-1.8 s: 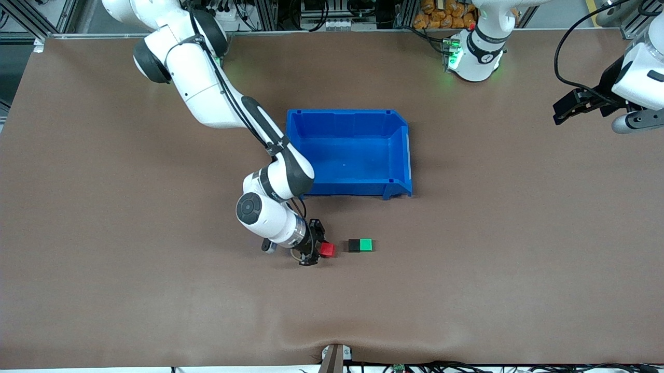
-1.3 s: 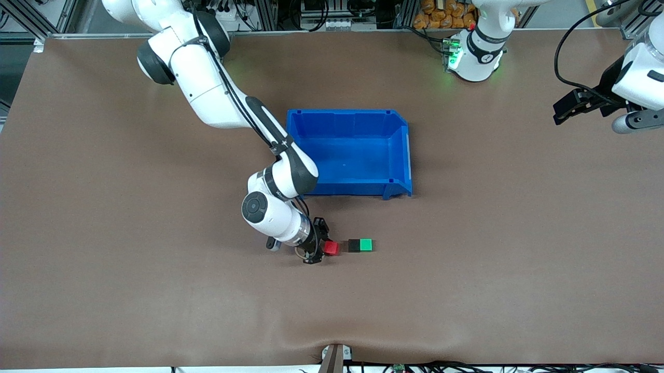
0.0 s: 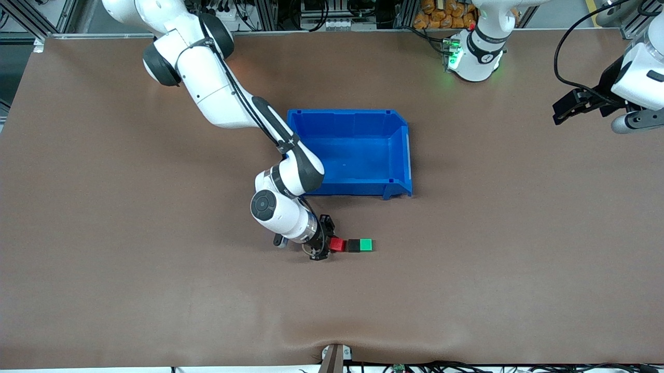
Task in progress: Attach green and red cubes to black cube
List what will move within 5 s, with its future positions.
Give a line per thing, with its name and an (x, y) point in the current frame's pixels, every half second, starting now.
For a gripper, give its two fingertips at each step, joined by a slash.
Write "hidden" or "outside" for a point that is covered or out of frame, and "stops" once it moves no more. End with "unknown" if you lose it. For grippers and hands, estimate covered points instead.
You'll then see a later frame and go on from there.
left gripper: (337, 238)/(333, 252) (338, 238)/(334, 252) (340, 237)/(335, 251) (340, 237)/(336, 251) (340, 237)/(336, 251) (341, 231)/(334, 254) (341, 225)/(331, 257) (337, 225)/(328, 259) (332, 227)/(323, 260) (324, 228)/(316, 262) (317, 231)/(309, 264)

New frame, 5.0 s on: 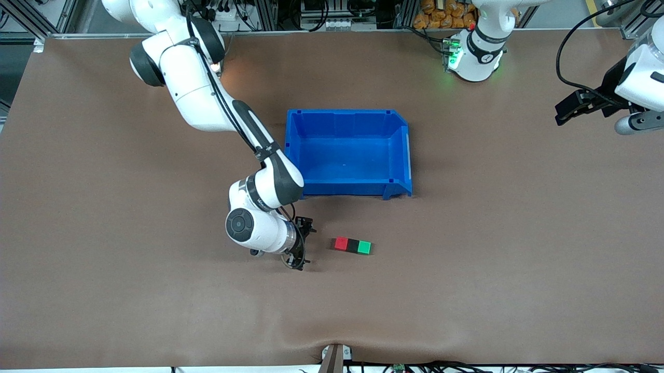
left gripper: (316, 231)/(308, 264) (305, 234)/(298, 268) (295, 238)/(290, 273) (286, 233)/(284, 268) (274, 231)/(274, 266) (261, 228)/(263, 264) (241, 223)/(247, 259) (222, 218)/(232, 254) (206, 215)/(221, 250) (191, 216)/(208, 246) (179, 227)/(191, 243)

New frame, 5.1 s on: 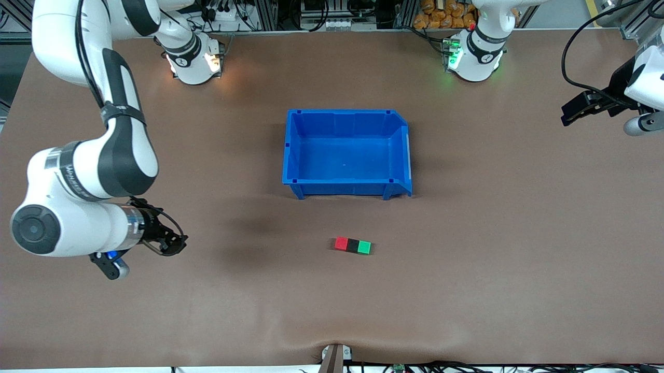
left gripper: (176, 229)/(187, 242) (164, 230)/(167, 236) (148, 223)/(144, 232) (127, 210)/(122, 220) (108, 194)/(105, 203) (96, 179)/(94, 188) (90, 164)/(88, 174) (88, 152)/(86, 162) (85, 147)/(84, 157) (79, 136)/(77, 146) (80, 131)/(78, 143)

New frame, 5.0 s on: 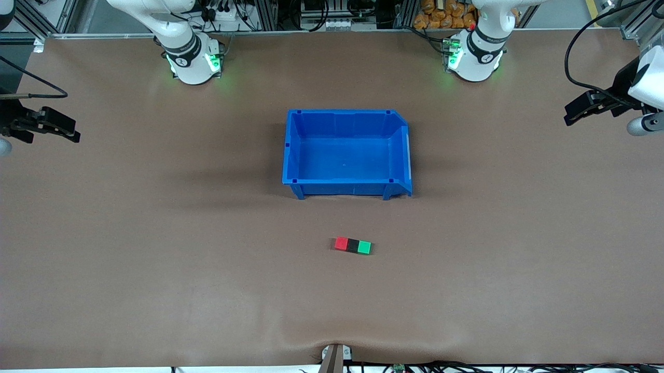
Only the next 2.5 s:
left gripper: (80, 132)/(79, 143) (74, 128)/(72, 140) (73, 120)/(71, 132) stops
right gripper: (564, 116)/(568, 126) (561, 116)/(564, 126) (565, 113)/(568, 124) (568, 108)/(571, 118) (560, 104)/(563, 114) (552, 100)/(556, 110)

